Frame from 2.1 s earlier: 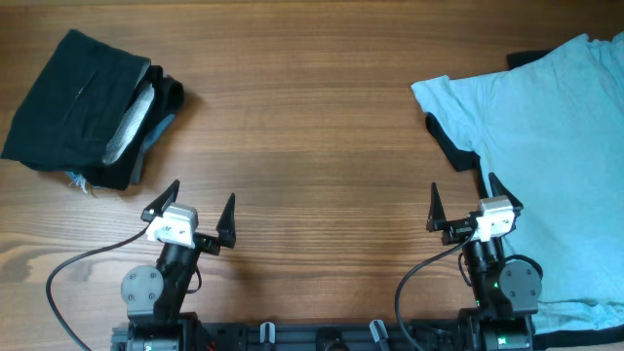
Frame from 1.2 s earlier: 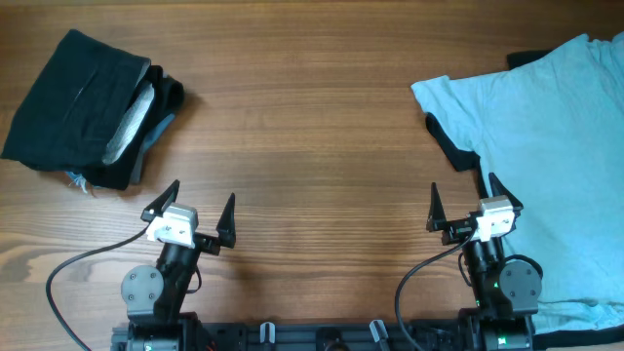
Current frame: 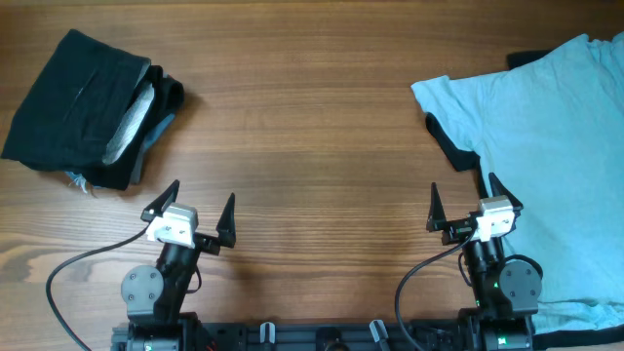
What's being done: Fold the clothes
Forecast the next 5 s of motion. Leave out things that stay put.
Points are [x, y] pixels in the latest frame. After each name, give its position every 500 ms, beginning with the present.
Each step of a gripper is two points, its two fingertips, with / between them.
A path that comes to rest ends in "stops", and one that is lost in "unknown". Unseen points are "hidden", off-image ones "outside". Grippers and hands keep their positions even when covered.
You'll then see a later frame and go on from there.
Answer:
light blue t-shirt: [554, 174] [554, 174] [554, 174] [554, 174] [554, 174] [554, 174] [519, 155] [447, 157] [419, 162] [419, 162] [378, 163]
robot's left gripper: [179, 182]/[230, 194] [176, 173]/[230, 190] [159, 136]/[217, 148] [172, 99]/[222, 98] [177, 94]/[226, 96] [178, 95]/[227, 96] [163, 93]/[218, 100] [76, 119]/[157, 122] [220, 73]/[264, 78] [272, 106]/[297, 109] [265, 130]/[265, 130]
robot's right gripper: [434, 183]/[489, 174] [434, 180]/[490, 166] [441, 72]/[496, 67] [418, 15]/[464, 16] [409, 72]/[438, 77] [422, 92]/[422, 92] outside [190, 192]/[220, 154] [431, 7]/[470, 22] [449, 30]/[488, 46] [446, 44]/[485, 57]

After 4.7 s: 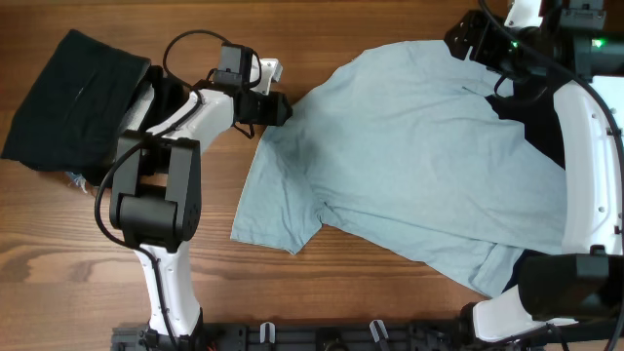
light blue t-shirt: [419, 162] [357, 163] [336, 164] [336, 164] [317, 158] [298, 152] [298, 152] [298, 152] [319, 141] [332, 135] [343, 131]
black shirt: [556, 187] [556, 187] [556, 187] [556, 187] [556, 187] [557, 189] [571, 201] stops
robot's left gripper: [277, 110]/[292, 112] [207, 142]/[207, 142] [220, 118]/[227, 116] [270, 107]/[270, 107] [199, 88]/[200, 87] [183, 66]/[200, 57] [206, 86]/[225, 78] [202, 97]/[223, 88] [201, 93]/[224, 83] [199, 98]/[226, 87] [217, 176]/[240, 168]
robot's right gripper: [446, 36]/[485, 51] [449, 50]/[489, 62] [443, 70]/[476, 81] [441, 65]/[474, 76] [437, 86]/[457, 93] [457, 114]/[458, 114] [549, 104]/[565, 120] [461, 138]/[498, 150] [481, 85]/[482, 86] [504, 48]/[536, 72] [471, 122]/[501, 149]

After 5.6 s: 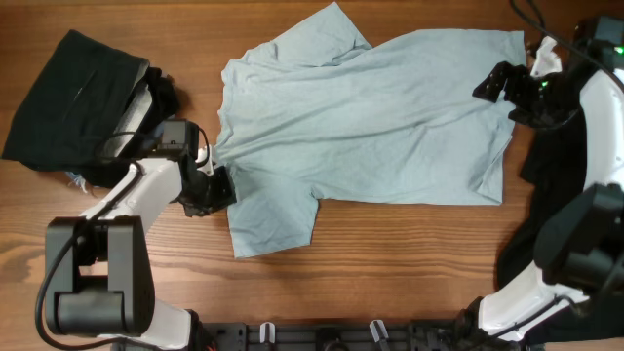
light blue t-shirt: [356, 127] [352, 132] [351, 135] [351, 135] [351, 135] [351, 136] [371, 145] stops
robot's left gripper: [230, 204]/[236, 201] [186, 242]/[186, 242] [201, 222]/[222, 202] [216, 221]/[244, 198] [219, 222]/[249, 200] [217, 222]/[249, 199] [217, 225]/[249, 201] [226, 192]/[236, 188] [243, 248]/[269, 237] [272, 272]/[272, 272] [233, 178]/[233, 178]
robot's right gripper: [474, 93]/[509, 114] [483, 120]/[518, 148] [473, 185]/[492, 202] [471, 208]/[471, 208] [462, 183]/[488, 204] [472, 203]/[472, 203] [495, 214]/[519, 234] [479, 183]/[495, 198] [474, 177]/[492, 194] [473, 173]/[490, 190] [479, 157]/[499, 175]

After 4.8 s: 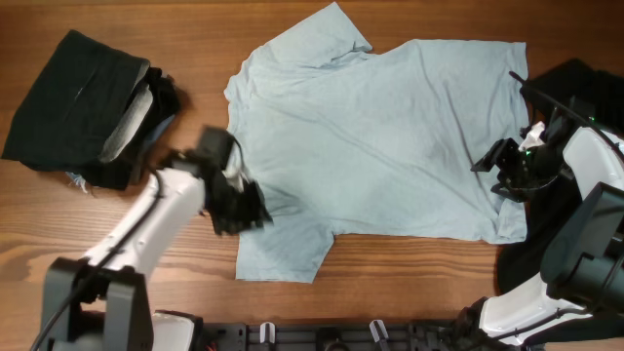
light blue t-shirt: [371, 145] [371, 145] [357, 146] [341, 147] [336, 148] stops
robot's left gripper: [264, 224]/[271, 220] [222, 157]/[222, 157] [216, 155]/[216, 155] [173, 149]/[176, 147] [172, 151]/[179, 146] [172, 151]/[179, 145] [172, 151]/[180, 145] [171, 151]/[180, 145] [171, 151]/[180, 144] [169, 153]/[184, 141] [161, 153]/[183, 138]
robot's right gripper: [473, 169]/[493, 188] [485, 138]/[507, 154] [475, 133]/[494, 147] [483, 139]/[504, 152] [473, 174]/[475, 175] [494, 193]/[514, 207] [470, 192]/[485, 201] [466, 194]/[475, 200] [486, 210]/[487, 211] [498, 187]/[523, 202] [480, 176]/[500, 185]

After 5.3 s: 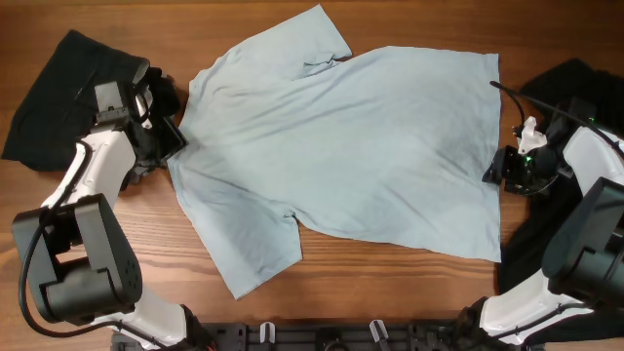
light blue t-shirt: [335, 152] [336, 152] [339, 151] [344, 150] [346, 147] [346, 147] [346, 147] [346, 147] [343, 146] [329, 142] [315, 139]
robot's left gripper: [161, 156]/[183, 140] [161, 158]/[183, 142] [161, 172]/[189, 152] [157, 167]/[191, 148] [173, 178]/[197, 165] [189, 170]/[207, 164] [187, 167]/[195, 164] [194, 175]/[199, 173] [184, 150]/[184, 150] [65, 65]/[65, 65] [18, 69]/[18, 69]
robot's right gripper: [484, 180]/[505, 188] [485, 190]/[486, 190] [493, 178]/[493, 178] [503, 178]/[503, 179] [509, 167]/[509, 167] [509, 167]/[509, 167] [509, 167]/[509, 168] [509, 167]/[509, 168] [516, 144]/[516, 144] [575, 46]/[576, 47] [596, 49]/[596, 49]

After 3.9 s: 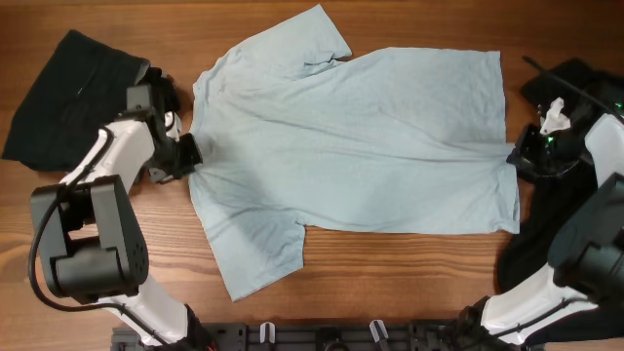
light blue t-shirt: [346, 146] [332, 143] [318, 139] [310, 138] [322, 144] [334, 151] [343, 156] stops
robot's left gripper: [193, 168]/[193, 168] [94, 69]/[94, 69] [16, 66]/[16, 66] outside [51, 41]/[51, 41] [197, 40]/[227, 33] [184, 103]/[217, 90] [187, 162]/[212, 154] [172, 199]/[172, 199] [180, 185]/[197, 174] [198, 163]/[220, 157]
robot's right gripper: [510, 158]/[510, 159] [568, 67]/[568, 68] [591, 47]/[592, 47] [609, 108]/[609, 108] [591, 83]/[594, 85] [500, 53]/[523, 66] [509, 71]/[530, 89] [498, 104]/[519, 124] [488, 134]/[511, 153] [479, 181]/[498, 197] [528, 107]/[555, 126]

